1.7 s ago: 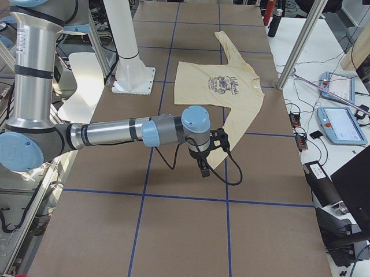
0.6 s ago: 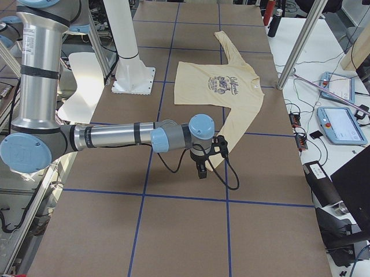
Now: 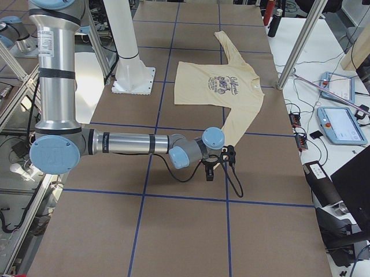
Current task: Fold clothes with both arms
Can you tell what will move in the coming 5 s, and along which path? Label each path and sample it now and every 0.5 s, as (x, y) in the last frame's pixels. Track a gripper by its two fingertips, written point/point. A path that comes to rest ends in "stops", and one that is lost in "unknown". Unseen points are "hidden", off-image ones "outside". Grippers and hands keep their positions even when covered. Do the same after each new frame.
cream long-sleeve printed shirt: (224, 92) (224, 92) (224, 92) (224, 92) (224, 92) (224, 91) (224, 91) (224, 90) (223, 86) (222, 83) (222, 83)
robot's right gripper: (207, 160)/(208, 177) (211, 161)/(211, 177) (212, 160)/(211, 175) (211, 163)/(210, 175) (211, 165)/(210, 173) (211, 168)/(211, 168) (220, 143)/(220, 143) (228, 97)/(228, 97) (237, 61)/(237, 61) (234, 50)/(234, 50) (236, 50)/(236, 50)

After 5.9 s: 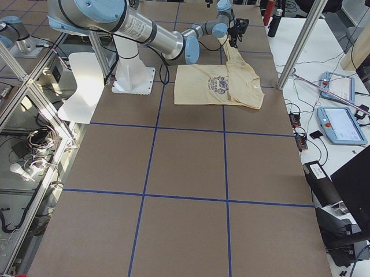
robot's left gripper: (211, 4)/(208, 8) (223, 12)/(221, 17) (225, 22)/(223, 26) (222, 29)/(220, 33) (221, 31)/(219, 34) (221, 33)/(219, 35) (221, 34)/(221, 34) (226, 30)/(226, 30) (228, 49)/(228, 49) (230, 69)/(230, 69) (234, 79)/(234, 79)
robot's right gripper: (241, 38)/(237, 48) (243, 46)/(238, 57) (238, 63)/(232, 76) (233, 73)/(227, 85) (231, 77)/(226, 90) (231, 77)/(226, 90) (231, 78)/(226, 91) (228, 83)/(222, 96) (223, 103)/(219, 117) (222, 116)/(218, 130) (222, 116)/(218, 131)

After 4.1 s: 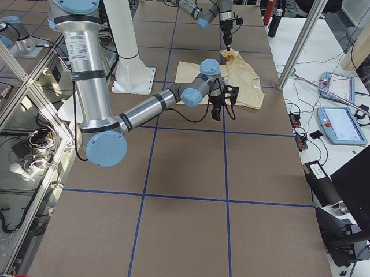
robot's left gripper: (228, 52)/(228, 52) (230, 70)/(230, 71) (235, 80)/(235, 80) (241, 84)/(241, 84) (237, 80)/(244, 81) (226, 65)/(231, 65) (219, 50)/(221, 50) (218, 47)/(219, 47) stops
robot's right gripper: (223, 106)/(219, 120) (222, 116)/(218, 130) (221, 117)/(218, 131) (220, 118)/(216, 132) (215, 114)/(211, 128) (197, 100)/(190, 111) (177, 93)/(169, 103) (177, 94)/(169, 102) (179, 97)/(171, 105) (179, 99)/(172, 106) (178, 101)/(174, 105)

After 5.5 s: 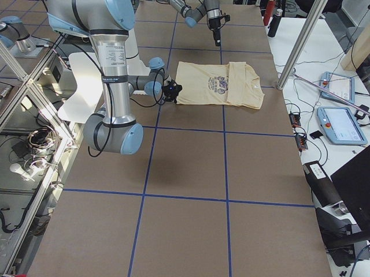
cream long-sleeve printed shirt: (220, 85) (220, 84) (220, 84) (220, 84) (220, 84) (220, 84) (220, 84) (220, 84) (215, 84) (210, 83) (208, 84)
robot's left gripper: (218, 47)/(219, 47) (214, 43)/(216, 43) (198, 47)/(201, 49) (188, 55)/(192, 58) (182, 60)/(186, 64) (181, 62)/(184, 65) (180, 63)/(183, 66) (179, 64)/(181, 66) (179, 62)/(179, 62) (175, 58)/(175, 58) (164, 56)/(164, 56)
robot's right gripper: (176, 103)/(176, 103) (174, 102)/(174, 102) (173, 101)/(173, 101) (173, 102)/(173, 102) (173, 102)/(173, 102) (173, 102)/(173, 102) (173, 102)/(173, 102) (173, 102)/(173, 102) (173, 101)/(173, 101) (164, 97)/(164, 97) (151, 94)/(151, 94)

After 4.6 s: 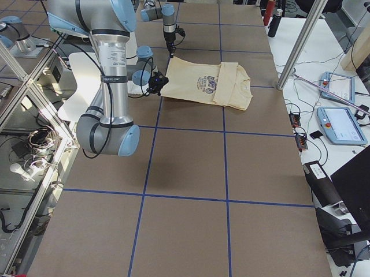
cream long-sleeve printed shirt: (208, 83) (208, 84) (207, 85) (209, 86) (213, 86) (217, 86) stops
robot's left gripper: (172, 58)/(172, 58) (162, 54)/(162, 54) (169, 51)/(169, 51) (198, 54)/(198, 54) (217, 53)/(217, 53) (224, 56)/(224, 56) (230, 60)/(230, 60) (231, 61)/(231, 61) (231, 61)/(231, 61) (233, 56)/(235, 58) (231, 50)/(233, 51)
robot's right gripper: (159, 95)/(159, 95) (150, 94)/(150, 94) (163, 92)/(163, 92) (197, 88)/(197, 88) (221, 91)/(221, 91) (234, 95)/(234, 95) (239, 103)/(239, 103) (240, 105)/(240, 105) (240, 105)/(240, 105) (243, 98)/(240, 102) (229, 99)/(222, 105)

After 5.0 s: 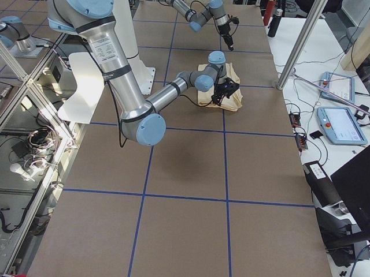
cream long-sleeve printed shirt: (219, 87) (219, 87) (219, 87) (219, 87) (220, 87) (212, 89) (202, 93) (192, 96) (189, 97) (187, 98) (186, 99)
robot's left gripper: (231, 50)/(232, 51) (231, 48)/(233, 50) (232, 48)/(233, 49) (232, 47)/(233, 49) (231, 47)/(233, 49) (231, 48)/(232, 49) (231, 48)/(232, 49) (229, 47)/(231, 48) (219, 48)/(221, 48) (204, 58)/(207, 58) (192, 69)/(195, 70)
robot's right gripper: (227, 99)/(220, 105) (211, 93)/(202, 99) (203, 98)/(195, 104) (205, 98)/(198, 104) (204, 100)/(199, 104) (202, 102)/(201, 102) (192, 99)/(191, 100) (162, 98)/(162, 98) (152, 94)/(146, 97) (173, 81)/(161, 88) (192, 78)/(181, 87)

